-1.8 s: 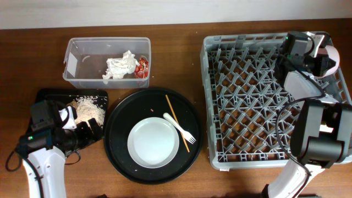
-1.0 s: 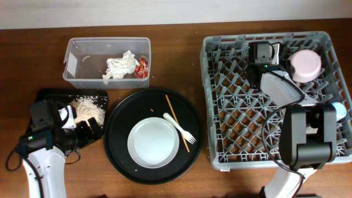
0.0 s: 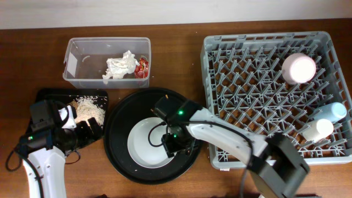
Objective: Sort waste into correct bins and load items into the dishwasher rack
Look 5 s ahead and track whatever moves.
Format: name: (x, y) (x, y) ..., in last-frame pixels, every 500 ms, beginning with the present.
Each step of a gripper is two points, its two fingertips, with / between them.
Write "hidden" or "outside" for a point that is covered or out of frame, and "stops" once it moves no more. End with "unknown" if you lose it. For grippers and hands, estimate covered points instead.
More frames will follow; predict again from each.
white plate: (153, 142) (161, 138) (250, 73) (273, 51) (253, 63) (246, 73) stops
white plastic fork: hidden hidden (177, 125) (177, 125) (177, 125) (177, 125) (177, 125) (177, 125) (177, 125) (180, 123) (204, 109)
robot's right gripper: (169, 155)/(184, 150) (176, 132)/(176, 132) (316, 46)/(316, 46) (286, 51)/(286, 51) (230, 78)/(242, 74) (226, 79)/(227, 78) (247, 77)/(247, 77) (221, 86)/(224, 85) (171, 138)/(183, 125) (177, 130)/(179, 127) (186, 115)/(187, 114)

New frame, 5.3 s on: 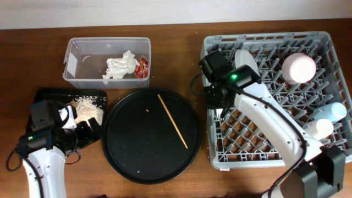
white plastic fork: (219, 101) (219, 109) stops
wooden chopstick: (173, 121) (173, 121) (173, 121) (176, 117) (187, 113) (220, 108) (215, 113) stops
robot's left gripper: (76, 144)/(101, 130) (76, 144)/(101, 130) (76, 144)/(101, 130) (76, 144)/(101, 130) (76, 144)/(101, 130) (76, 144)/(101, 130) (85, 135)/(110, 124) (93, 141)/(122, 138) (72, 154)/(106, 148) (73, 159)/(107, 154) (73, 159)/(107, 154)
robot's right gripper: (219, 101)/(220, 101) (208, 97)/(212, 96) (169, 118)/(178, 112) (171, 122)/(173, 121) (193, 97)/(193, 97) (222, 101)/(222, 101) (215, 99)/(229, 98) (251, 108)/(280, 108) (259, 125)/(291, 123) (255, 129)/(287, 124) (246, 121)/(276, 118)

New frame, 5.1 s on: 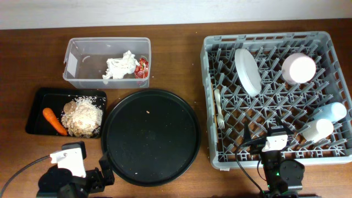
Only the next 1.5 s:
robot's left gripper: (73, 159)/(107, 154) (73, 159)/(107, 154) (86, 122)/(117, 122) (93, 126)/(123, 127)

